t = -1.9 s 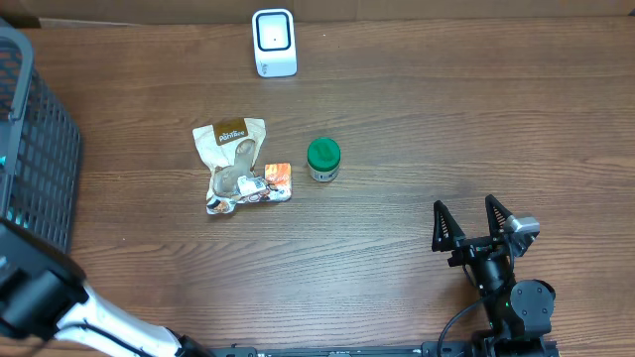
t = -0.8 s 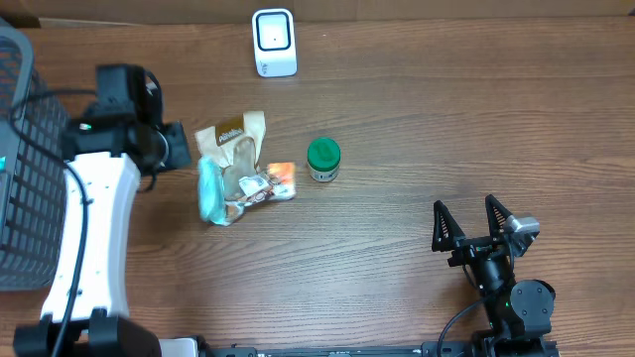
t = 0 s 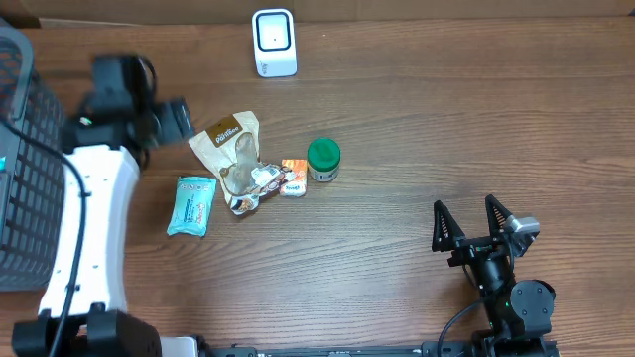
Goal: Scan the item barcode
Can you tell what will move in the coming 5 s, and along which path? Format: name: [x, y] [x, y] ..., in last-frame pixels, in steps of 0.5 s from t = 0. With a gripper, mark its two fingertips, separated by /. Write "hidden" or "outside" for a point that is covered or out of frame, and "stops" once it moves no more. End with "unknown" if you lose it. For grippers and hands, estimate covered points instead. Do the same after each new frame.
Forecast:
robot's left gripper: [126, 124]/[179, 108] outside/[50, 30] outside outside outside/[15, 165] outside/[11, 172] outside/[18, 172] outside/[11, 153] outside outside outside

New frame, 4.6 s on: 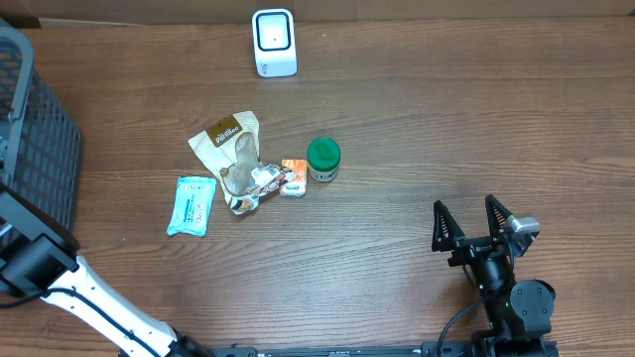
small teal tissue pack: hidden hidden [22, 152] [22, 152] [22, 152] hidden hidden hidden [195, 83] [268, 121] [286, 134]
robot's left gripper: outside outside outside outside outside/[22, 127] [17, 163]/[32, 150] [22, 163]/[28, 157] outside [158, 83]/[166, 80] [273, 126]/[280, 126] [277, 144]/[299, 143]

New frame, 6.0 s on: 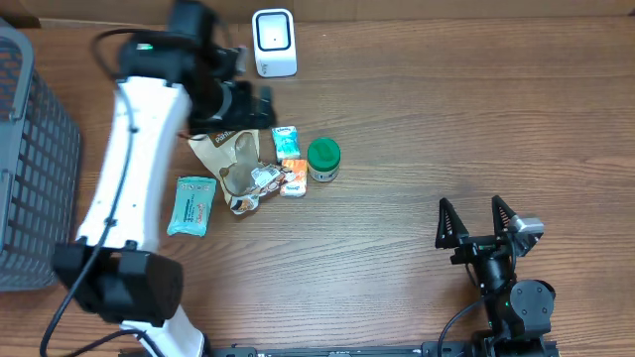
robot's left gripper: [224, 127]/[272, 120] [157, 123]/[205, 110] [146, 123]/[193, 109] stops
robot's right gripper: [446, 201]/[493, 197] [446, 200]/[493, 195] [424, 202]/[472, 177] [385, 124]/[426, 92] [314, 130]/[345, 97] [307, 159]/[333, 128] [315, 161]/[336, 139] [317, 151]/[340, 141] [317, 150]/[344, 149] [317, 158]/[343, 150] [324, 177]/[352, 157]

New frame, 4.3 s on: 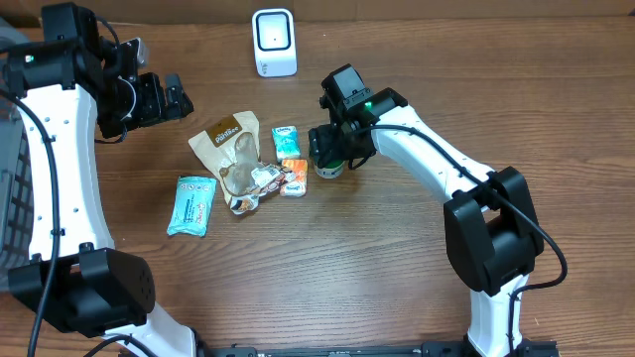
jar with green lid: [329, 157] [331, 161] [325, 156] [319, 152] [315, 128] [310, 104] [303, 50] [286, 11] [272, 8] [267, 32] [263, 68]
robot's right gripper: [315, 156]/[346, 150] [320, 168]/[347, 153] [326, 175]/[348, 157] [314, 159]/[337, 149] [315, 107]/[330, 117] [313, 95]/[323, 115] [303, 68]/[327, 75] [276, 5]/outside [272, 30]/[293, 12] [269, 29]/[288, 9] [242, 84]/[261, 64]

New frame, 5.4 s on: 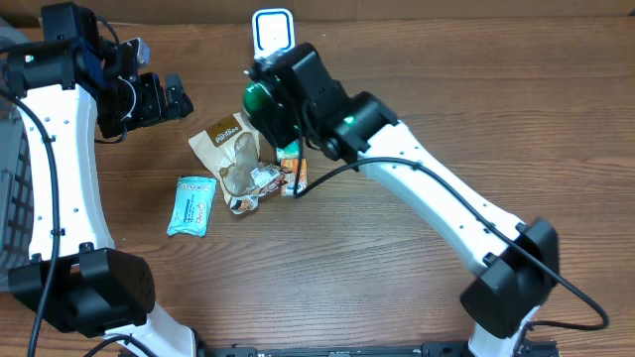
small orange tissue pack: [294, 178] [294, 178] [294, 178] [294, 178] [294, 178] [294, 178] [294, 178] [294, 178] [299, 182] [313, 189] hidden
jar with green lid: [260, 97] [341, 109] [422, 121] [486, 130] stops
robot's right gripper: [263, 124]/[286, 107] [384, 130]/[411, 133] [463, 138]/[467, 140] [450, 127]/[468, 136] [437, 122]/[464, 134] [389, 124]/[415, 131] [317, 160]/[337, 164] [294, 189]/[309, 191] [312, 198]/[312, 198] [331, 187]/[354, 180] [283, 206]/[294, 203]

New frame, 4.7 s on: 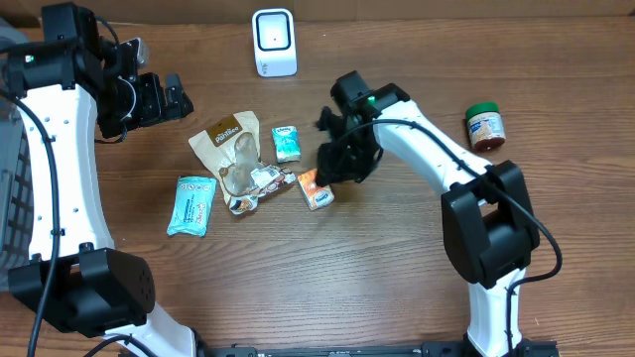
small orange tissue pack: [316, 189] hidden [321, 163] [321, 161] [326, 164] [331, 168] [333, 166] [335, 167] [336, 167] [338, 172] [338, 174]
robot's right gripper: [321, 183]/[334, 180] [299, 213]/[311, 211] [343, 167]/[355, 168] [331, 164]/[342, 167] [322, 171]/[333, 175] [338, 182]/[338, 182] [345, 174]/[352, 169] [347, 169]/[357, 168] [340, 176]/[349, 178] [342, 180]/[349, 182] [346, 183]/[360, 186]

